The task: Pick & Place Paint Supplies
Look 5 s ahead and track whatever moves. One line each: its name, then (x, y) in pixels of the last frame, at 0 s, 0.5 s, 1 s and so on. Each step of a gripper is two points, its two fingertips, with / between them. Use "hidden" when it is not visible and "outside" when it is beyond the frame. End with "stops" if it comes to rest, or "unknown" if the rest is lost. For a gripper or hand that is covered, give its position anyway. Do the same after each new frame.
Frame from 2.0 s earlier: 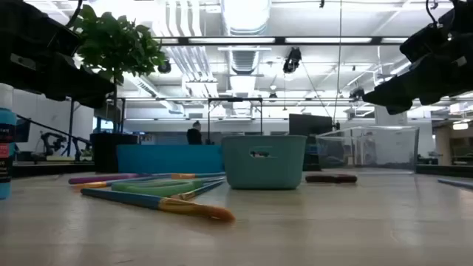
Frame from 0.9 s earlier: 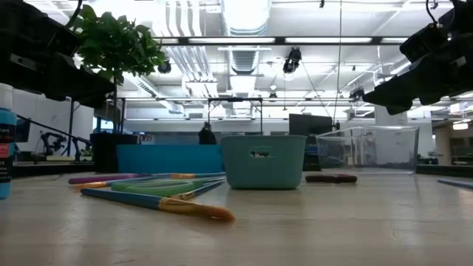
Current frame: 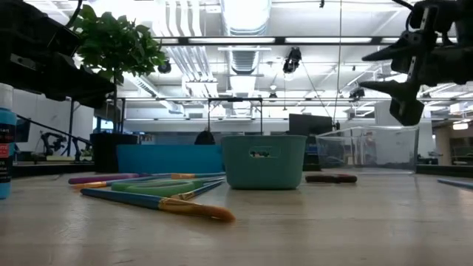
robot's left gripper: (114, 89)/(109, 87) (114, 89)/(109, 87) (123, 41)/(120, 34) outside outside outside outside outside outside (10, 36)/outside outside
robot's right gripper: (361, 61)/(358, 83) (366, 10)/(358, 33) outside/(369, 8) outside outside outside outside outside outside outside outside

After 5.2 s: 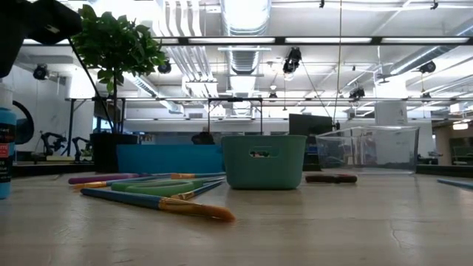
blue paint bottle: (1, 141) (1, 141) (1, 141) (1, 141) (1, 141) (1, 141) (6, 134) (31, 118) (122, 76) (186, 73) (227, 83)
robot's left gripper: outside (17, 79)/outside (15, 96)/outside (15, 102)/outside (16, 101)/outside (14, 105)/outside (5, 103)/outside (40, 80)/(13, 71) (135, 49)/(126, 42) (188, 51)/(182, 45) (228, 62)/(225, 57)

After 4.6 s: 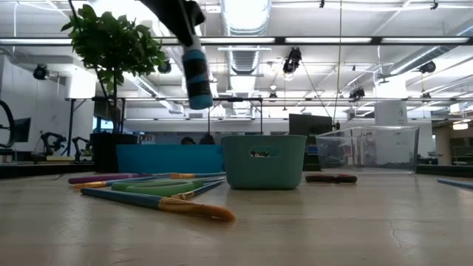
blue paint bottle: (197, 73) (234, 86) (246, 111) (249, 126) (250, 134) (251, 136) (243, 146) (247, 145) (246, 149) stops
robot's left gripper: (198, 51)/(192, 45) (234, 65)/(231, 60) (249, 90)/(247, 86) (249, 102)/(248, 99) (249, 111)/(250, 108) (250, 111)/(251, 108) (243, 120)/(243, 118) (247, 119)/(247, 117) (245, 124)/(245, 122) stops

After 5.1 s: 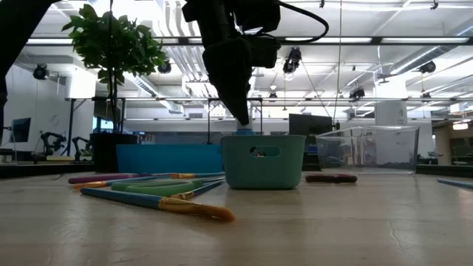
robot's left gripper: (245, 125)/(245, 122) (247, 123)/(247, 121) (249, 118)/(250, 116) (242, 89)/(242, 83) outside outside outside outside outside outside outside

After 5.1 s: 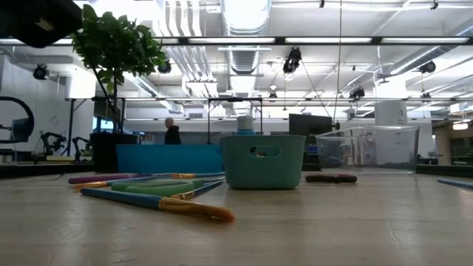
brown paint bottle: hidden hidden hidden hidden hidden (160, 83) (194, 87) (236, 93) (241, 105) (245, 119) (249, 130)
robot's left gripper: outside outside outside outside (13, 41)/outside (145, 54)/(128, 42) (207, 62)/(198, 54) (243, 69)/(236, 63) (245, 80)/(239, 73) (249, 93)/(244, 87) (254, 102)/(249, 96)

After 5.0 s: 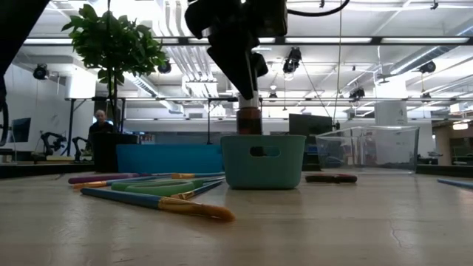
brown paint bottle: (249, 130) (249, 137) (246, 140) (244, 143) (243, 144) stops
robot's left gripper: (254, 102)/(249, 96) (254, 109)/(250, 103) (250, 113)/(245, 107) (246, 120)/(241, 115) (247, 121)/(241, 115) (257, 101)/(253, 94) (238, 46)/(234, 35) (177, 65)/(176, 63) (190, 119)/(190, 119) (206, 141)/(206, 141) (212, 148)/(212, 147)

